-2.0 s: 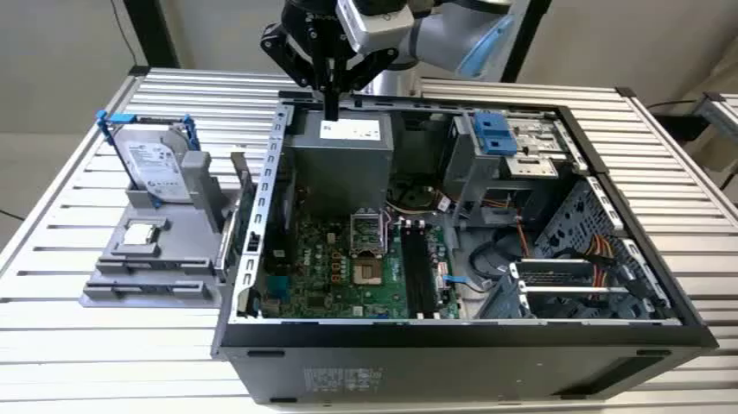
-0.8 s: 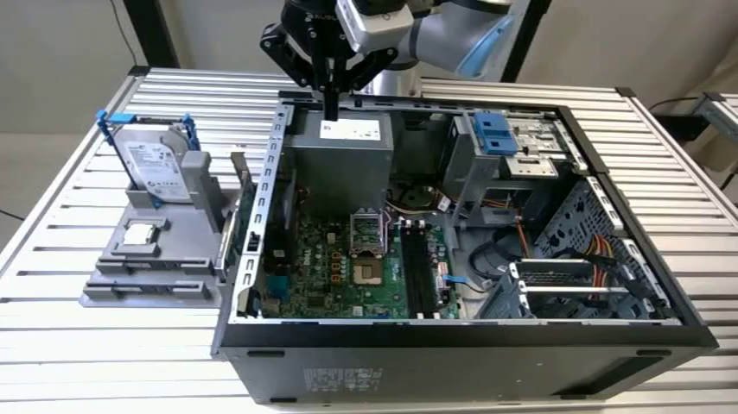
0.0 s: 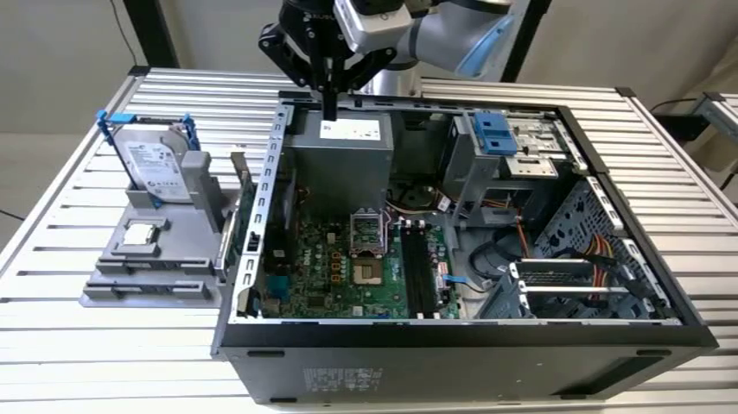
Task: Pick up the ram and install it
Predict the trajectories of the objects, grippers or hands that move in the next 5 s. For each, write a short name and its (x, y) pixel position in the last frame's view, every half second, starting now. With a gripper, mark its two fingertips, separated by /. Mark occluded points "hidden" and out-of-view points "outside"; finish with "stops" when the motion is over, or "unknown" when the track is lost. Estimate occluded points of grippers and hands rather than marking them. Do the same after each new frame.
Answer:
gripper: (331, 116)/(331, 116) (327, 116)/(327, 116) (322, 115)/(322, 115) (316, 115)/(316, 115) (310, 115)/(310, 115) (306, 115)/(306, 115) (302, 115)/(302, 115) (299, 115)/(299, 115) (294, 115)/(294, 115) (289, 114)/(289, 114) (283, 114)/(283, 114)

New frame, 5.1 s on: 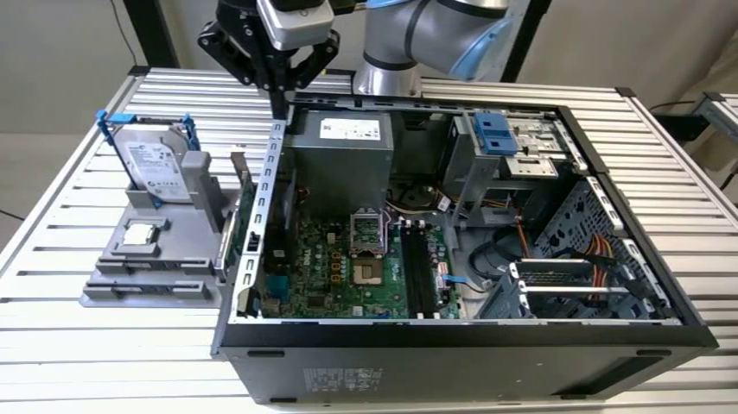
gripper: (282, 114)/(282, 114) (275, 114)/(275, 114) (268, 114)/(268, 114) (259, 114)/(259, 114) (253, 113)/(253, 113) (247, 113)/(247, 113) (242, 113)/(242, 113) (238, 113)/(238, 113) (233, 113)/(233, 113) (227, 113)/(227, 113) (220, 112)/(220, 112)

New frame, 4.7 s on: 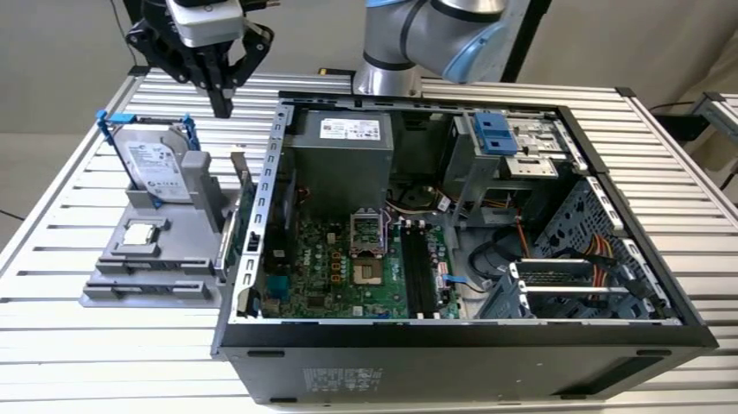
gripper: (224, 112)/(224, 112) (217, 112)/(217, 112) (210, 112)/(210, 112) (202, 112)/(202, 112) (193, 112)/(193, 112) (187, 111)/(187, 111) (180, 111)/(180, 111) (173, 111)/(173, 111) (169, 111)/(169, 111) (165, 111)/(165, 111) (159, 111)/(159, 111)

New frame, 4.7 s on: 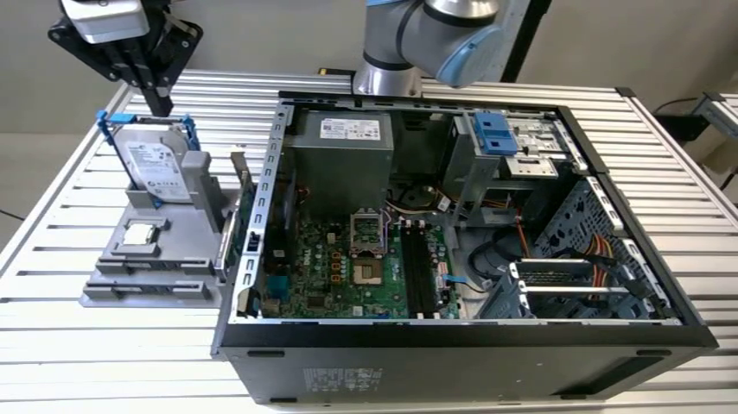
gripper: (163, 111)/(163, 111) (157, 110)/(157, 110) (150, 110)/(150, 110) (146, 110)/(146, 110) (139, 110)/(139, 110) (134, 110)/(134, 110) (130, 110)/(130, 110) stops

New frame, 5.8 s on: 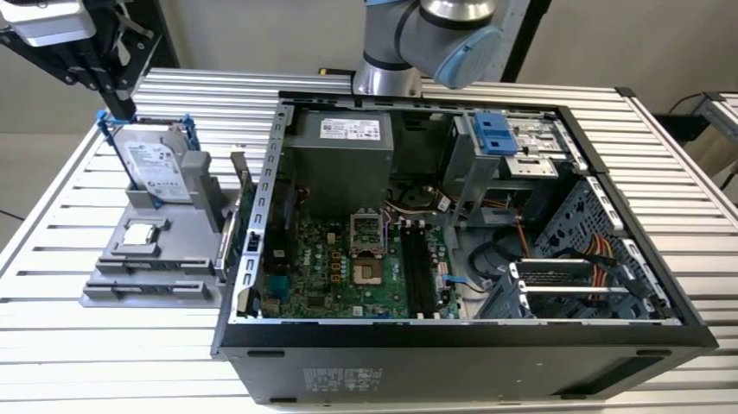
gripper: (126, 114)/(126, 114) (125, 117)/(125, 117) (123, 120)/(123, 120) (120, 124)/(120, 124) (118, 128)/(118, 128) (116, 132)/(116, 132) (114, 136)/(114, 136) (110, 139)/(110, 139) (105, 142)/(105, 142) (101, 146)/(101, 146) (97, 151)/(97, 151)

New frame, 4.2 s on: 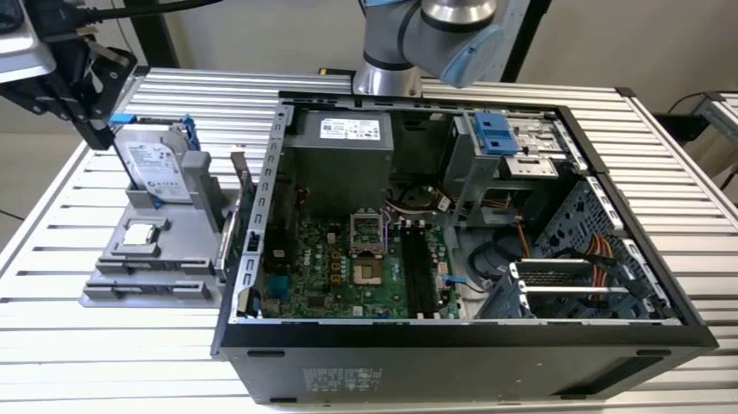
gripper: (103, 143)/(103, 143) (99, 148)/(99, 148) (95, 152)/(95, 152) (92, 157)/(92, 157) (89, 161)/(89, 161) stops

